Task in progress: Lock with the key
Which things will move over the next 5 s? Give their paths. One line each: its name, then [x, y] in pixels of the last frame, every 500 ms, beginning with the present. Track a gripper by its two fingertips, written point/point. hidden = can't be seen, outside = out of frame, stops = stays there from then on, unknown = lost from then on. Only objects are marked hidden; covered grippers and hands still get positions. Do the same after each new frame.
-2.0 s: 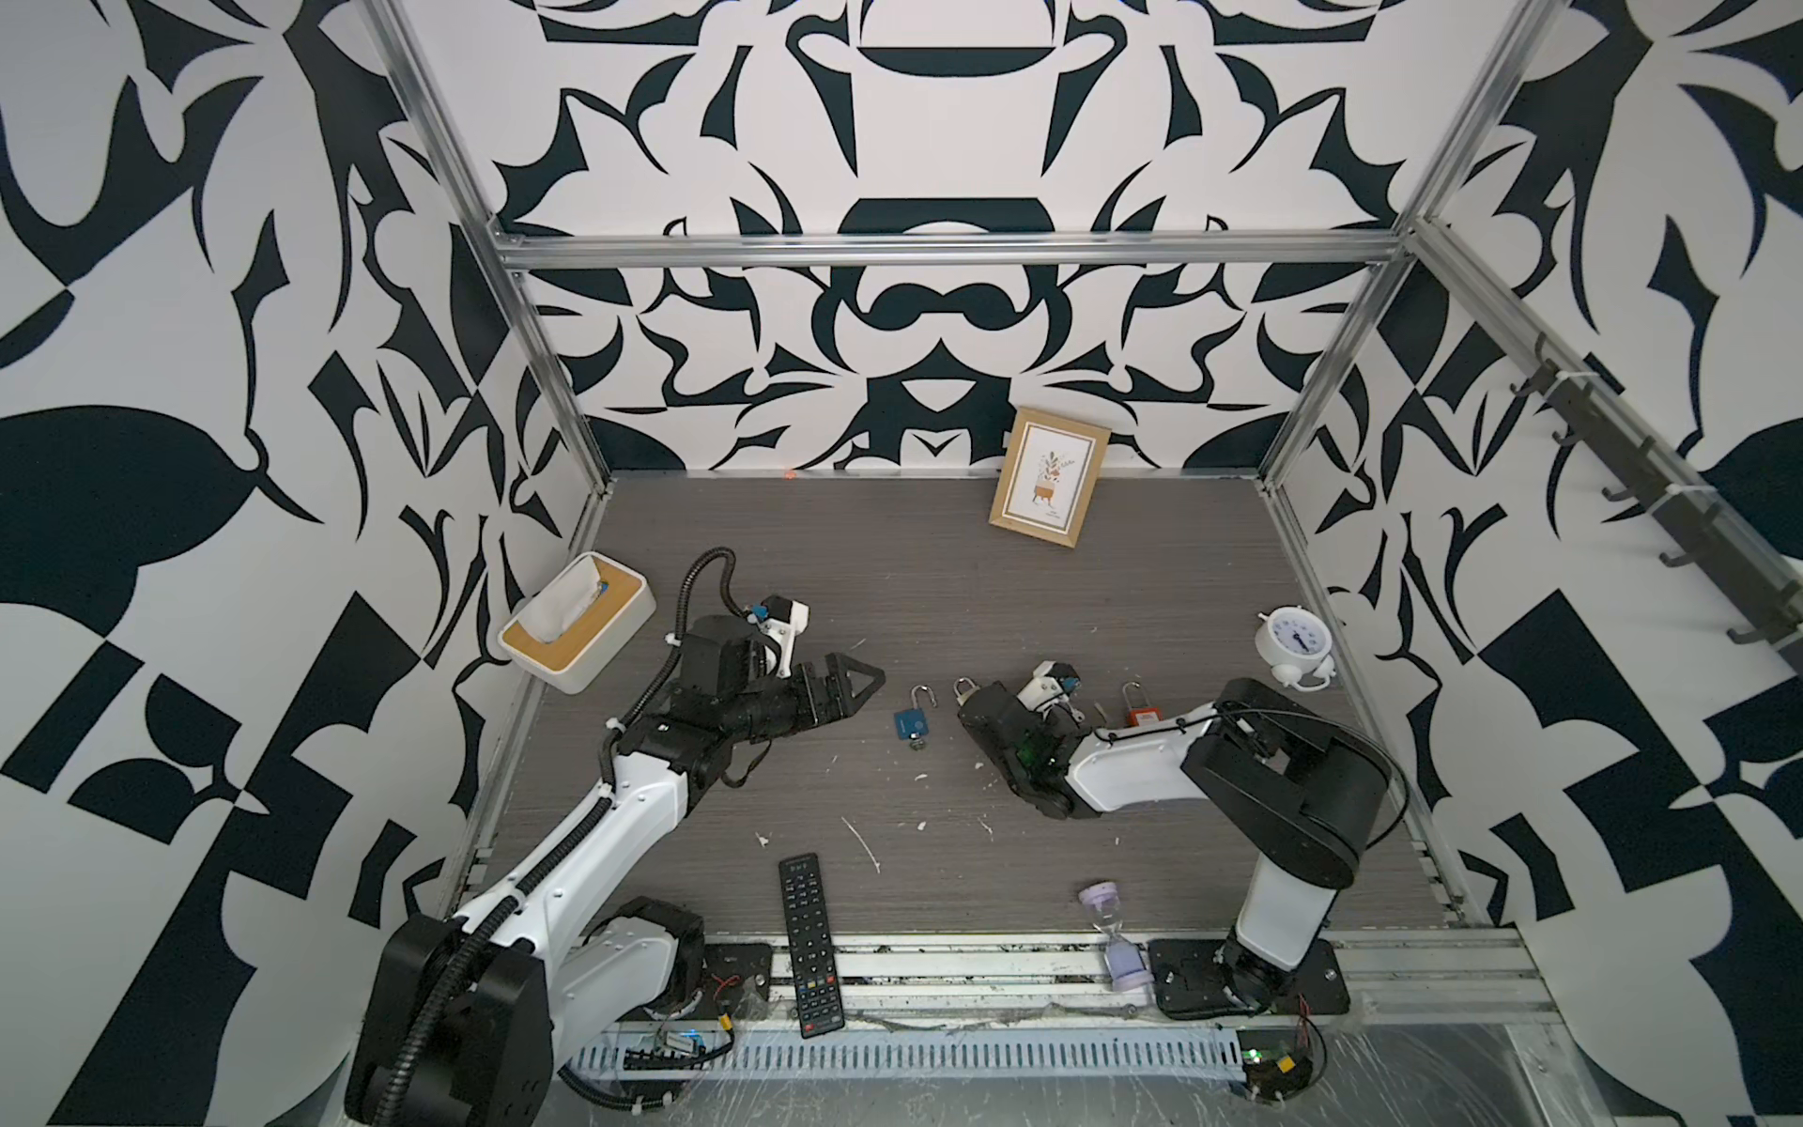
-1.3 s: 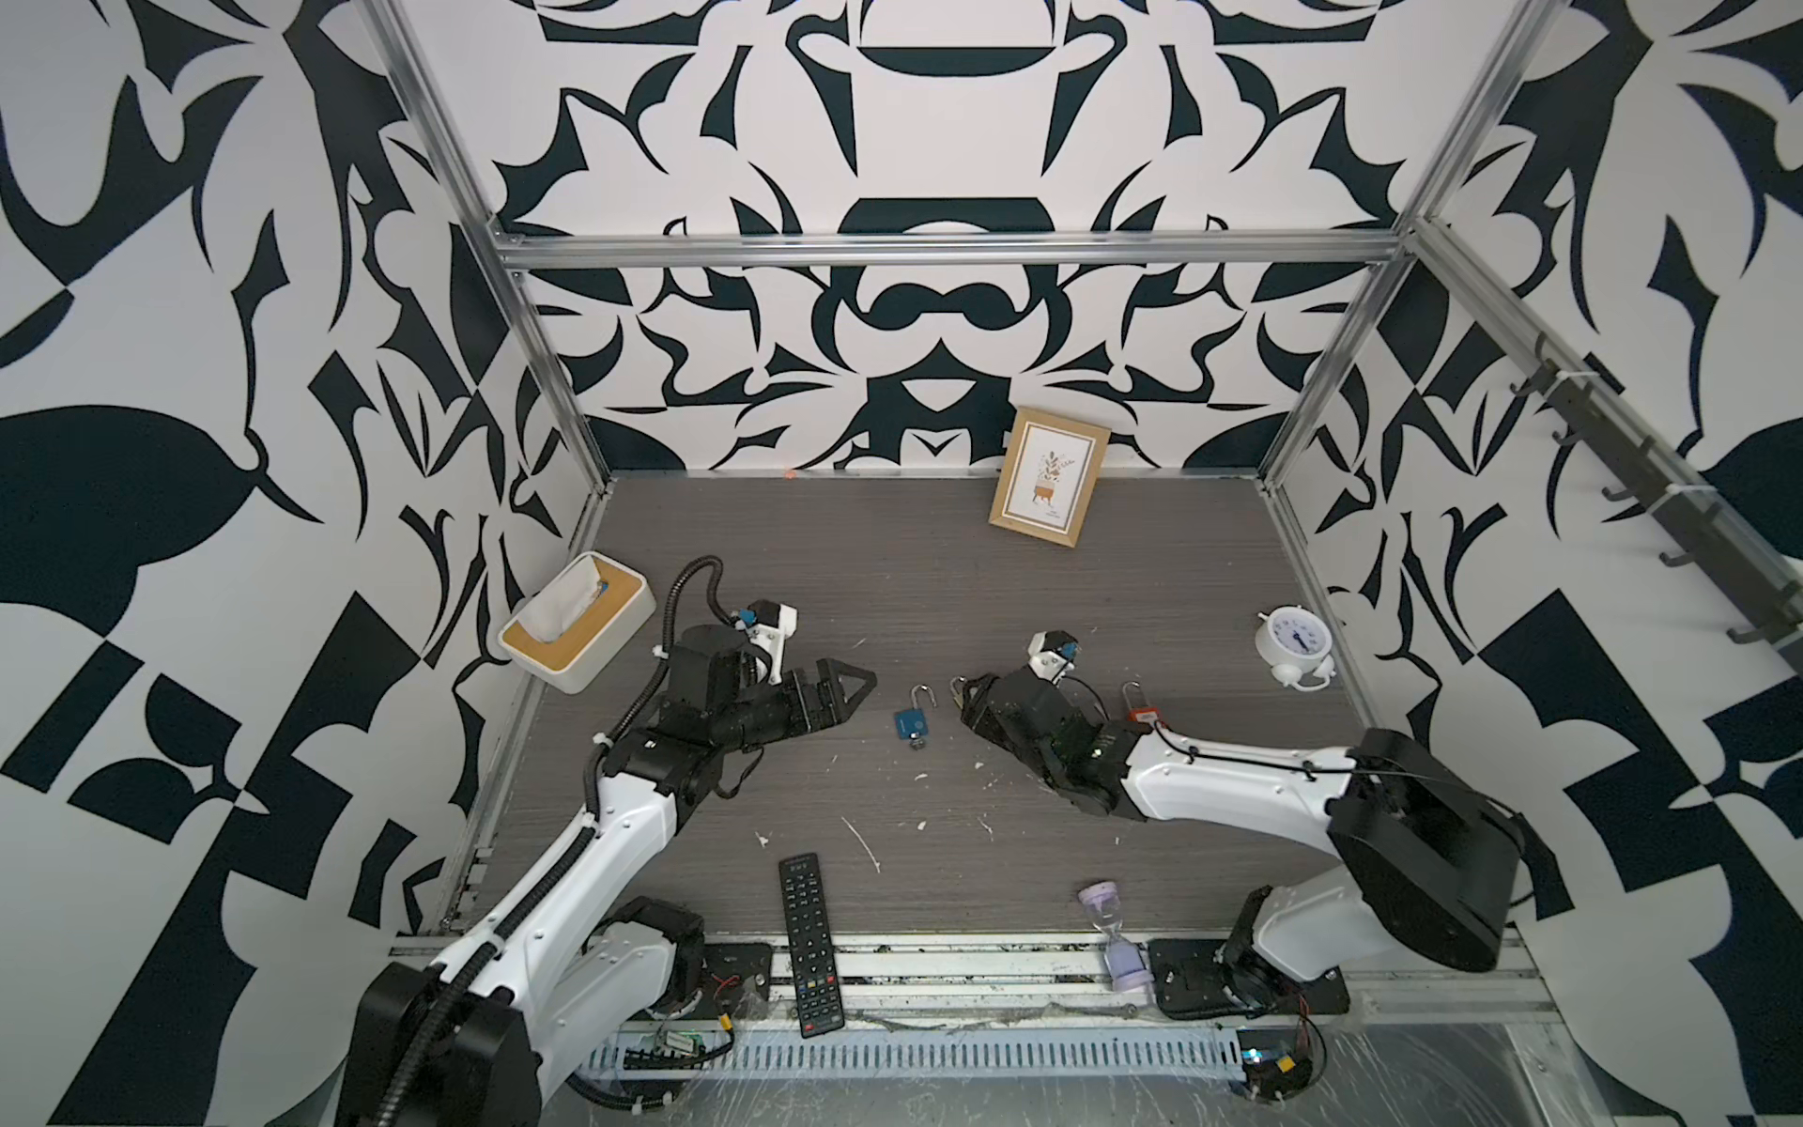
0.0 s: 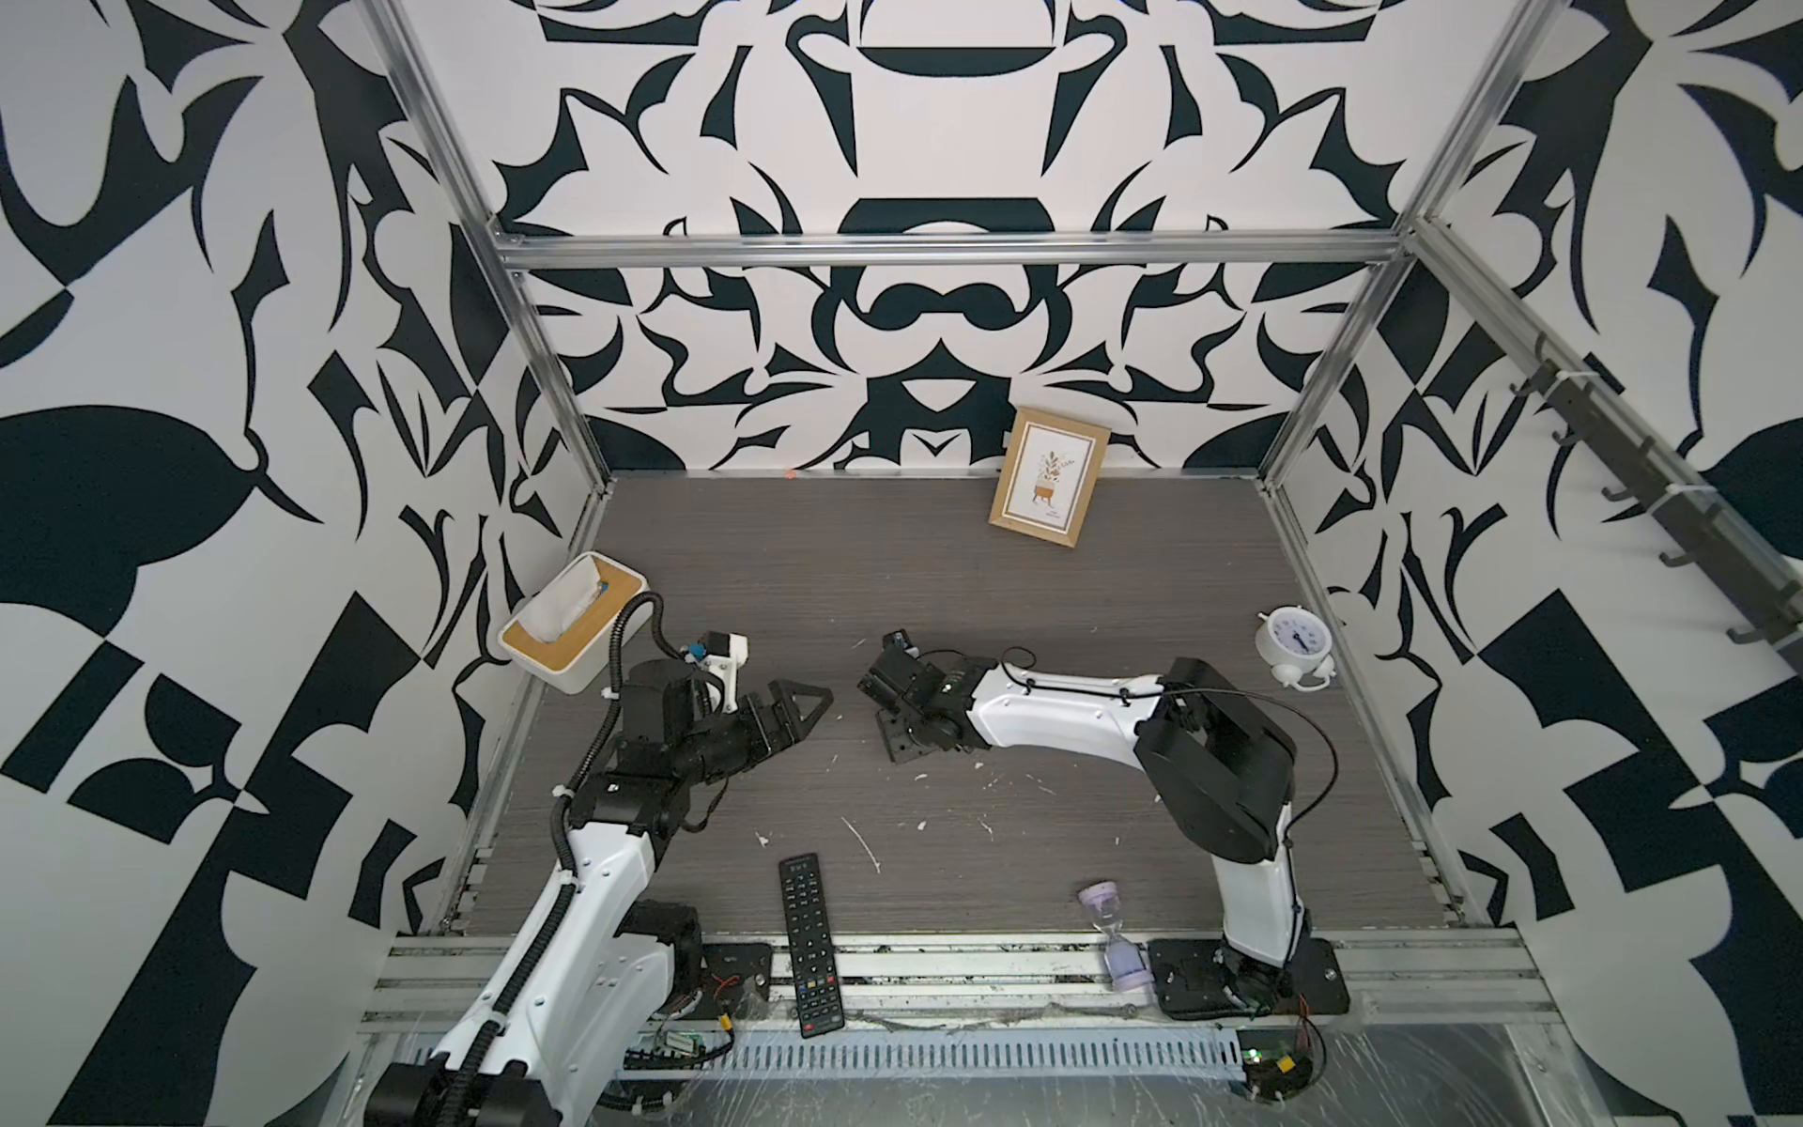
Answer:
blue padlock: hidden hidden hidden hidden hidden hidden hidden hidden hidden [899, 699] [896, 654]
small silver key: hidden hidden hidden hidden hidden hidden hidden hidden hidden [927, 716] [921, 665]
robot's left gripper: [791, 719]/[830, 696] [794, 719]/[832, 696] [796, 722]/[833, 699] [798, 726]/[835, 702] [813, 729]/[845, 703] [849, 734]/[876, 711] [884, 725]/[906, 707] [904, 716]/[917, 706] [916, 716]/[920, 713] [904, 697]/[907, 692] [899, 653]/[899, 648]
robot's right gripper: [897, 732]/[936, 718] [894, 728]/[927, 717] [898, 730]/[929, 720] [905, 727]/[930, 719] [909, 735]/[930, 721] [901, 722]/[920, 703] [906, 729]/[923, 709] [907, 737]/[924, 717] [906, 731]/[924, 711] [957, 645]/[989, 643] [944, 626]/[951, 642]

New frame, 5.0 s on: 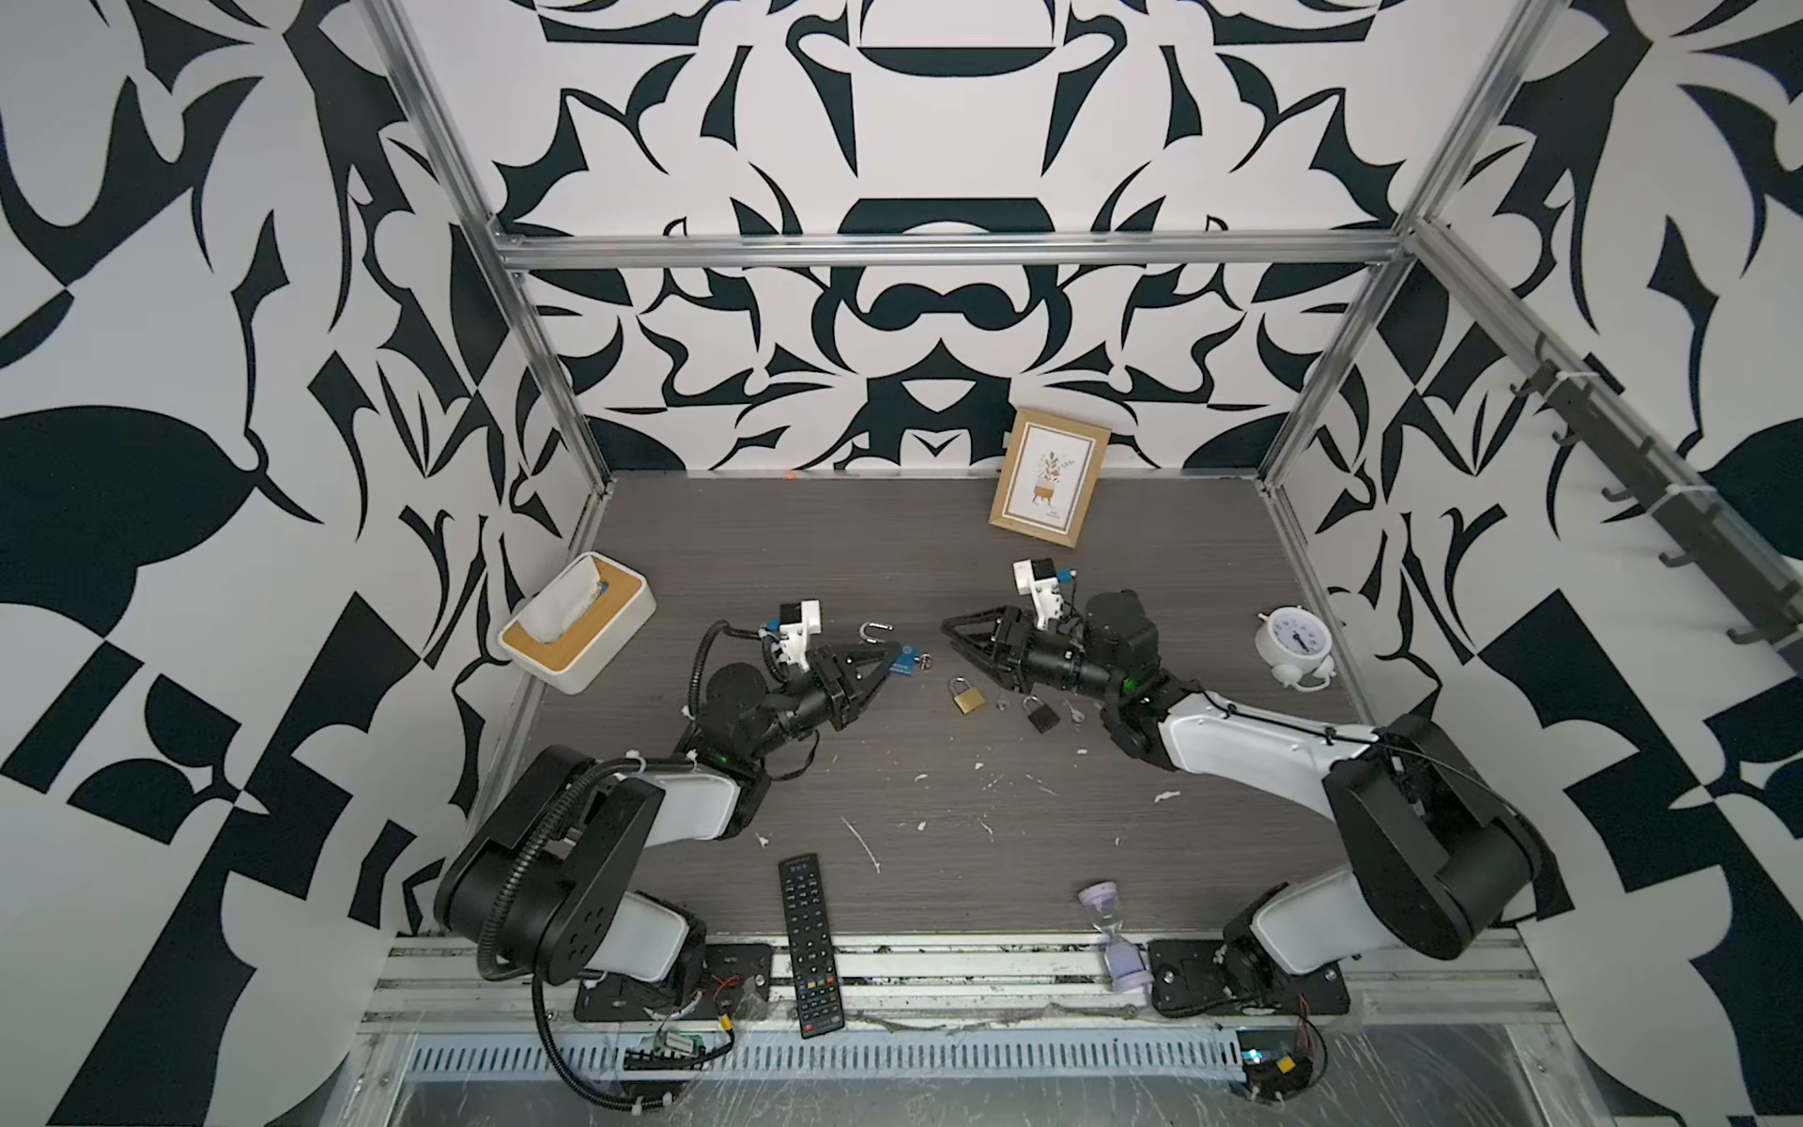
blue padlock: [896, 654] [897, 651] [898, 649] [911, 648] [927, 653] [938, 669] [933, 662] [925, 647] [927, 638] [937, 633] [948, 633]
robot's left gripper: [899, 653]/[899, 648] [905, 646]/[905, 642] [908, 646]/[908, 641] [909, 645]/[909, 640] [868, 610]/[909, 604] [883, 632]/[921, 646] [913, 634]/[933, 645] stops
robot's right gripper: [944, 626]/[951, 642] [920, 646]/[926, 658] [912, 648]/[916, 656] [911, 653]/[913, 657] [951, 656]/[954, 661] [954, 670]/[955, 677] [946, 659]/[947, 666] [937, 646]/[937, 653] [944, 636]/[945, 642] [959, 631]/[960, 637] [965, 634]/[966, 639]

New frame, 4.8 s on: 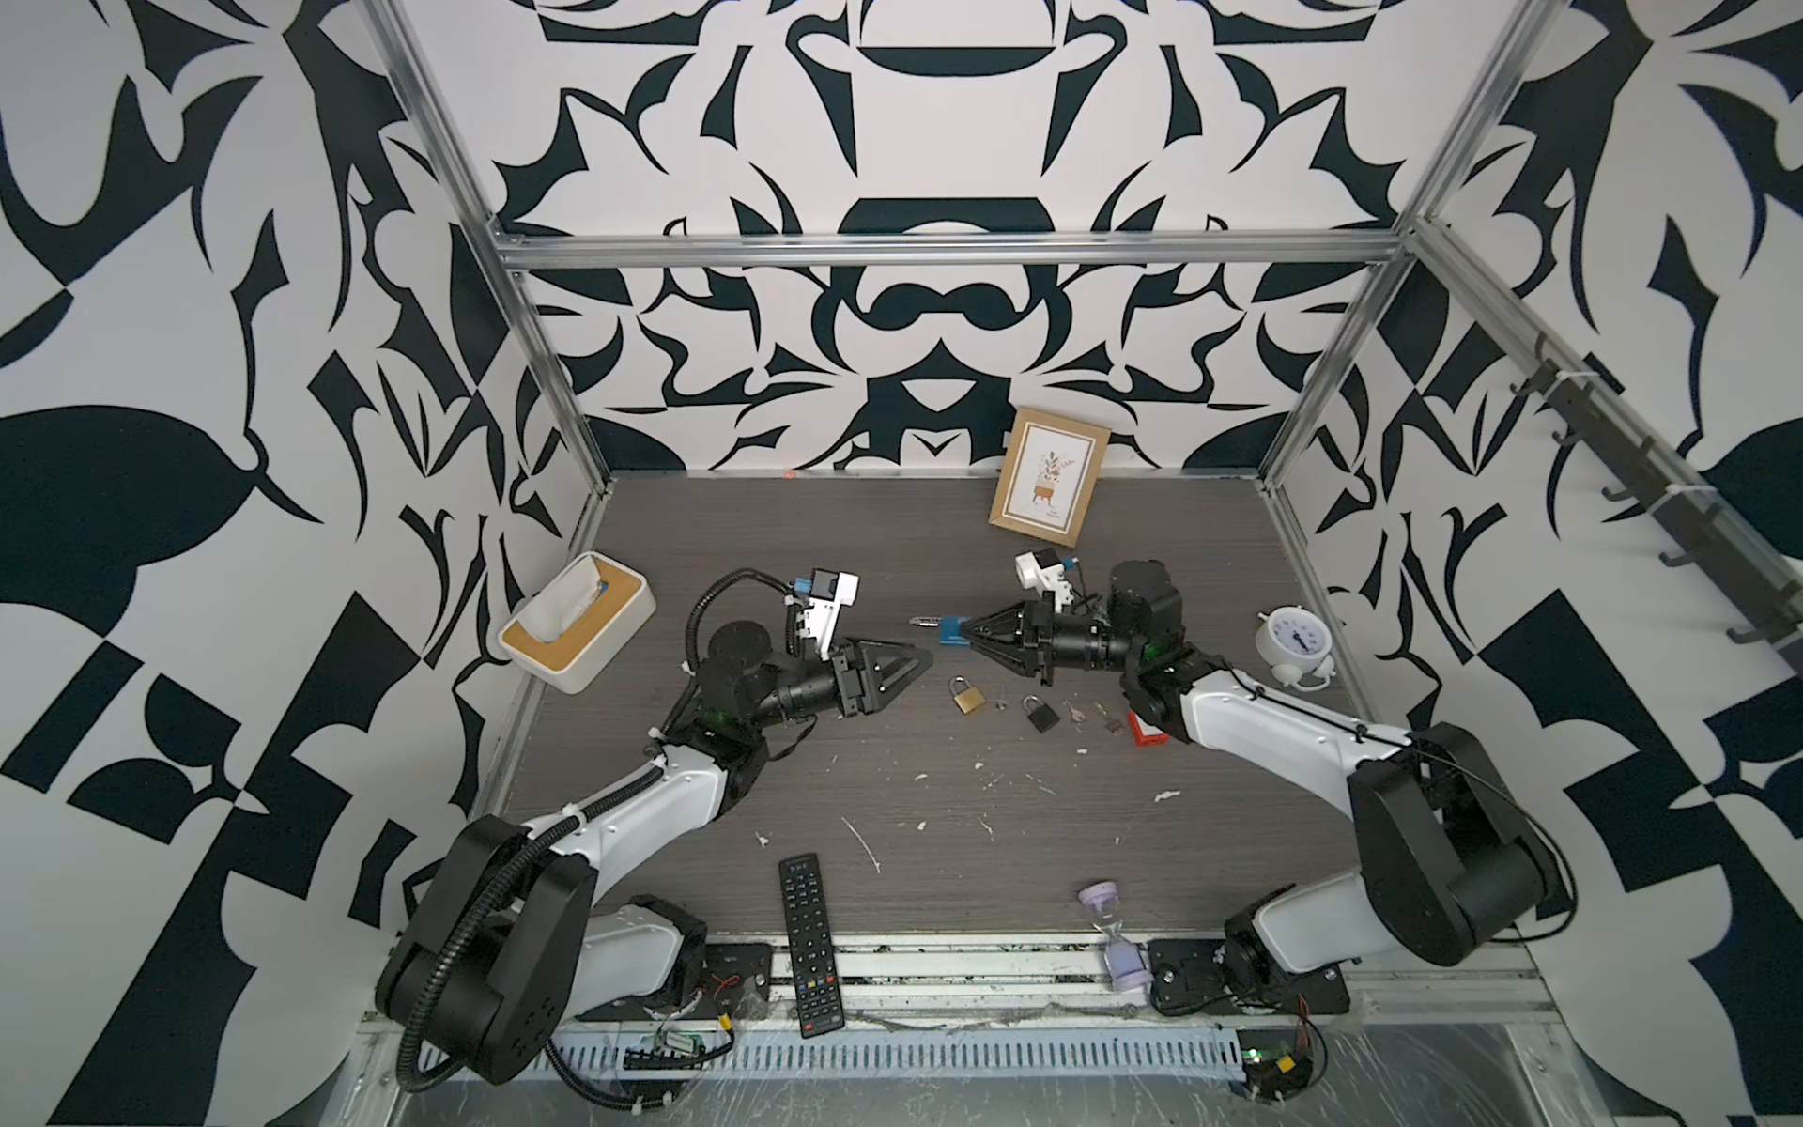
robot's left gripper: [915, 651]/[931, 659] [922, 647]/[935, 643] [926, 642]/[933, 638] [932, 647]/[936, 644] [931, 645]/[940, 639] [933, 642]/[941, 635] [940, 640]/[946, 635] [942, 638]/[945, 635] stops

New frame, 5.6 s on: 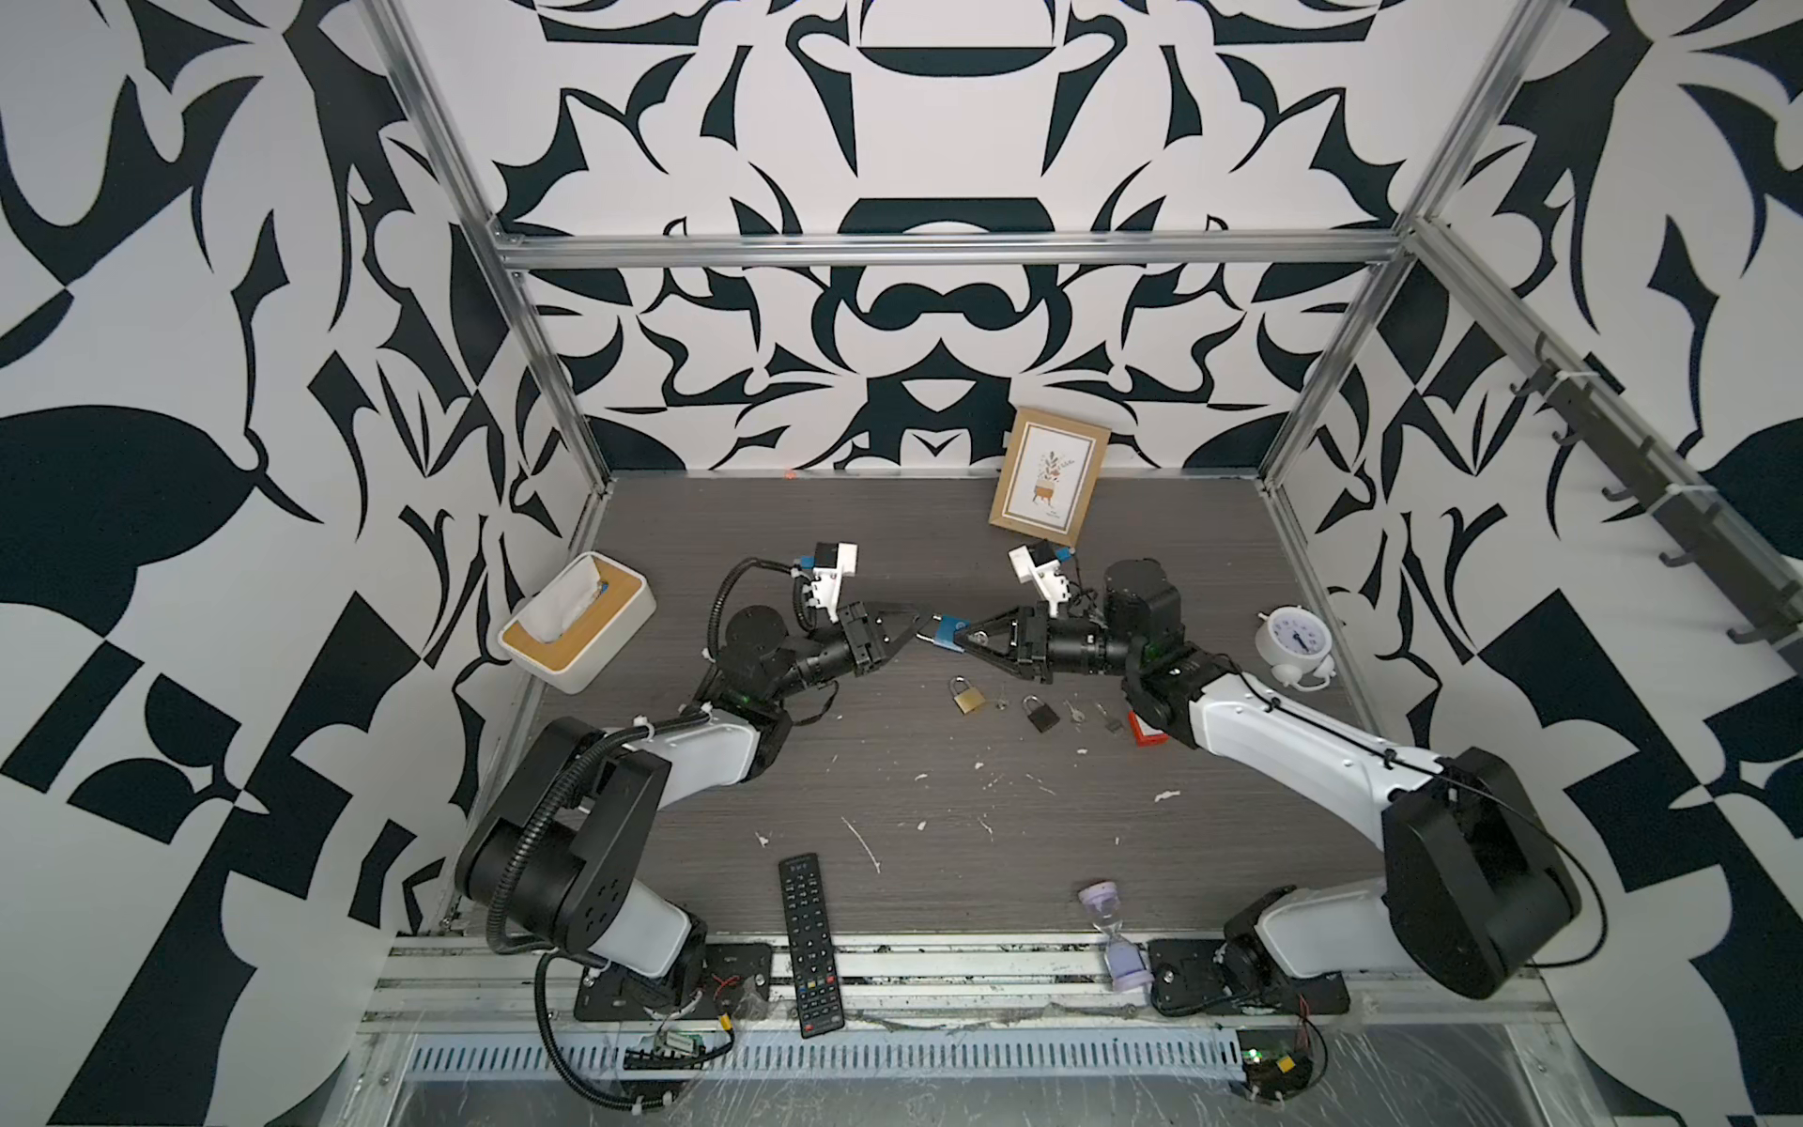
blue padlock: [941, 628] [934, 640] [941, 645] [948, 644] [939, 629] [926, 625] [928, 642] [923, 658] [911, 668] stops
small silver key: hidden hidden [978, 659] [979, 653] [967, 636] [953, 632] hidden hidden hidden hidden hidden
robot's left gripper: [935, 615]/[936, 614] [942, 618]/[943, 617] [943, 622]/[944, 622] [945, 627]/[945, 627] [936, 615]/[936, 614] [922, 609]/[923, 608] [911, 616]/[911, 615] [920, 639]/[921, 638] [897, 654]/[898, 652] stops
robot's right gripper: [952, 641]/[954, 644] [945, 661]/[947, 664] [957, 658]/[959, 661] [969, 651]/[970, 654] [956, 633]/[957, 636] [942, 629]/[943, 633] [934, 634]/[935, 638] [926, 624]/[929, 633] [936, 634]/[941, 641] [932, 674]/[943, 662] [928, 680]/[940, 667]

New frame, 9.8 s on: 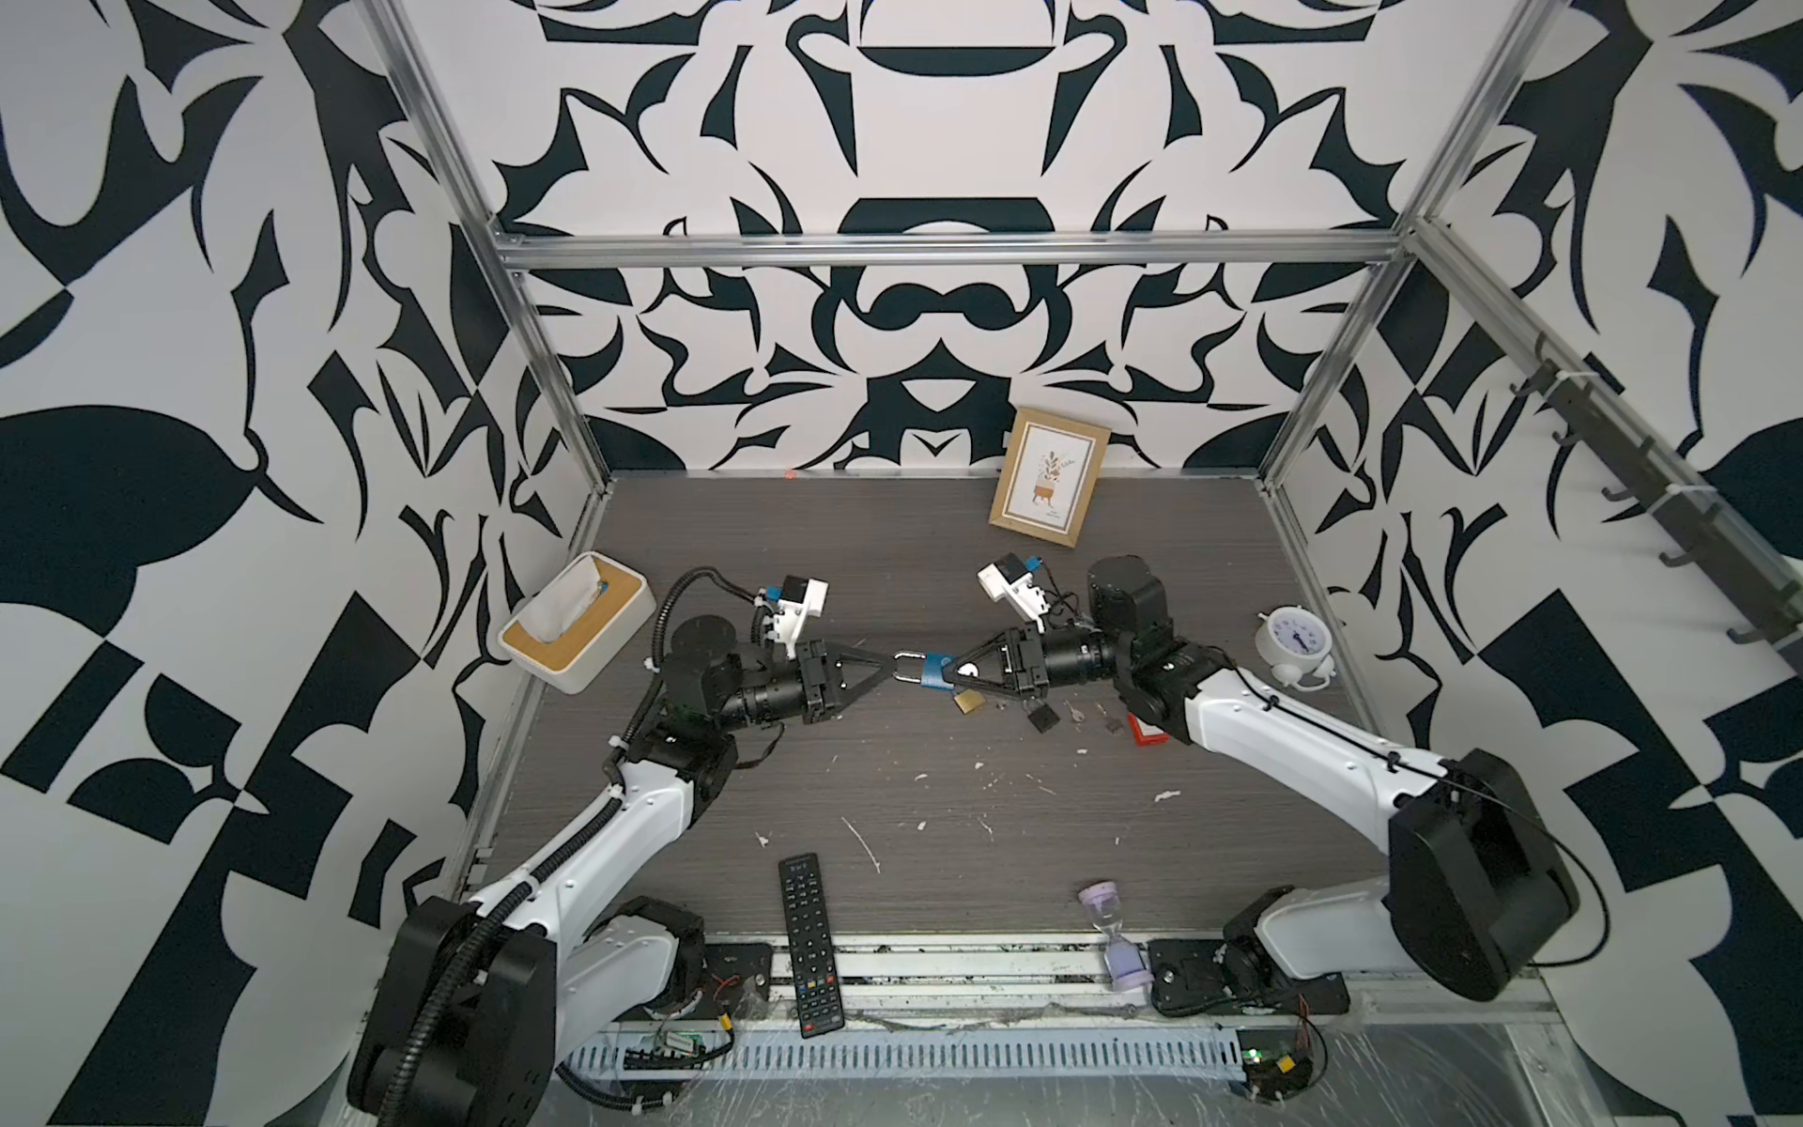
robot's right gripper: [943, 676]/[944, 678] [939, 673]/[940, 675] [934, 666]/[935, 668] [926, 658]/[927, 661] [923, 663]/[924, 666] [925, 658]/[928, 663] [947, 640]/[952, 648] [950, 652]/[953, 657] [952, 655]/[953, 656] [956, 656]/[956, 656] [969, 646]/[969, 646]

